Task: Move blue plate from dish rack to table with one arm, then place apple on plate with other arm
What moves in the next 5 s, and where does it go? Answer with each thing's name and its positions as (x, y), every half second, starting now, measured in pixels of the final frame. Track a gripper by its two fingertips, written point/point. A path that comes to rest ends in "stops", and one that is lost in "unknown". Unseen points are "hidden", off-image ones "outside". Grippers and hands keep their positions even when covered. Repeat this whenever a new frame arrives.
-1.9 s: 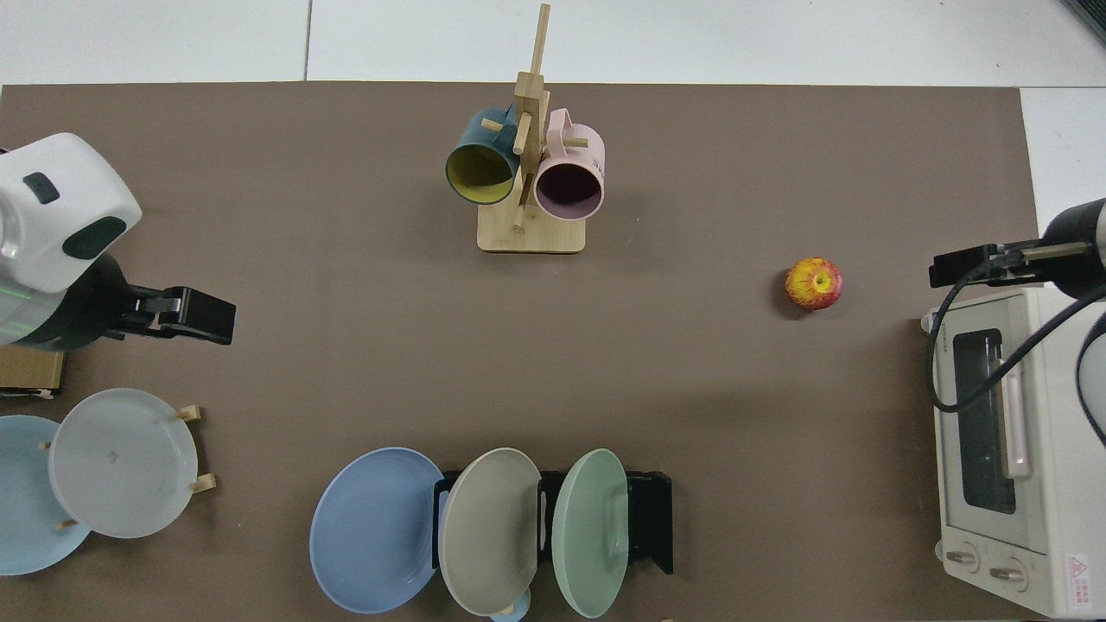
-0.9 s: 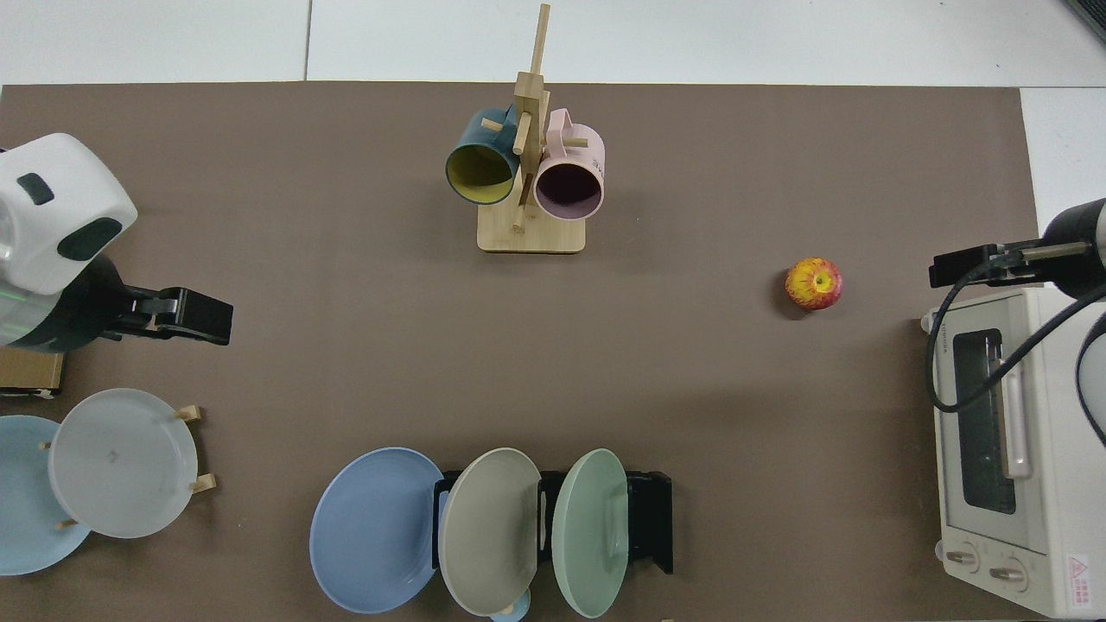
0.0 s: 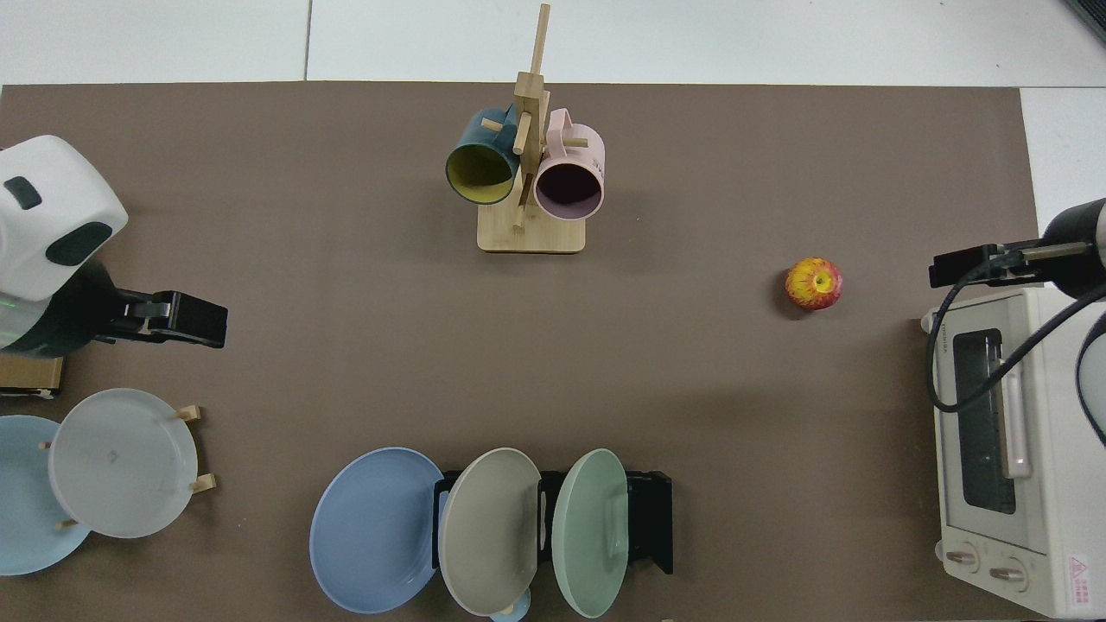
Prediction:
blue plate: (378, 530) (378, 530) (378, 530) (378, 530) (378, 530) (378, 530) (385, 532) (372, 521) (331, 482) (316, 429) (383, 361)
robot's left gripper: (217, 336)/(115, 333) (222, 360)/(121, 358) (241, 412)/(143, 408) (307, 477)/(224, 468) (352, 511)/(279, 501) (362, 528)/(310, 519) (352, 525)/(333, 522) (322, 503)/(314, 502) (279, 472)/(271, 471) (258, 412)/(251, 411) (331, 356)/(325, 357)
robot's right gripper: (1029, 273)/(940, 278) (1029, 273)/(940, 278) (1029, 273)/(940, 278) (1029, 273)/(940, 278) (1029, 273)/(940, 278) (1023, 276)/(934, 282) (1019, 277)/(930, 284) (999, 282)/(914, 287) (959, 263)/(880, 267) (892, 232)/(822, 236) (858, 254)/(795, 257)

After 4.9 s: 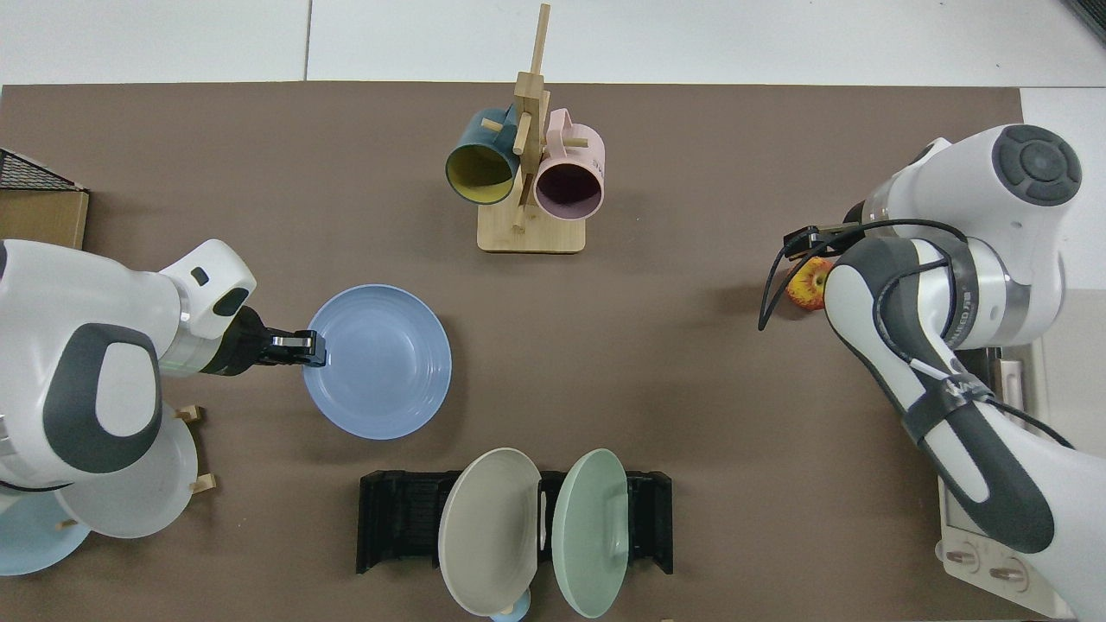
blue plate: (377, 361) (438, 358) (477, 364) (498, 372) stops
red-yellow apple: (814, 283) (814, 283) (814, 283) (814, 283) (814, 283) (815, 282) (828, 282) (822, 285) (760, 301) (669, 325) hidden
robot's left gripper: (322, 359)/(316, 360) (388, 355)/(383, 355) (429, 356)/(424, 356) (462, 364)/(424, 361) (436, 349)/(378, 344) (330, 337)/(254, 325) (281, 332)/(192, 318) (264, 333)/(171, 318) (250, 336)/(153, 322) (245, 335)/(148, 321) (234, 332)/(137, 321)
robot's right gripper: (859, 250)/(795, 253) (852, 275)/(791, 277) (847, 278)/(788, 282) (843, 282)/(785, 286) (839, 287)/(782, 291) (831, 289)/(785, 293) (843, 286)/(794, 291) (859, 290)/(805, 297) (782, 308)/(726, 310) (692, 335)/(635, 332) (618, 358)/(563, 349)

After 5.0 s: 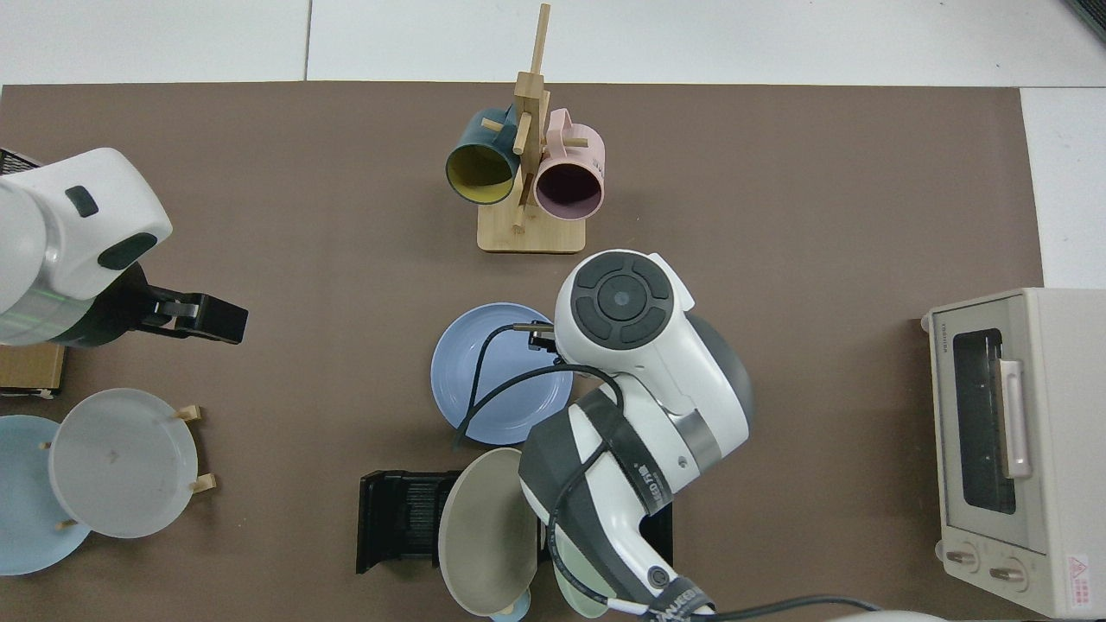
robot's right gripper: (621, 357)/(565, 349) (559, 363)/(508, 352) (527, 388)/(478, 375) (518, 404)/(471, 391) (533, 397)/(476, 379) (533, 387)/(470, 364) (623, 328)/(554, 308) (755, 331)/(684, 320) (878, 313)/(805, 310) (957, 296)/(875, 298) (1003, 288)/(917, 290)

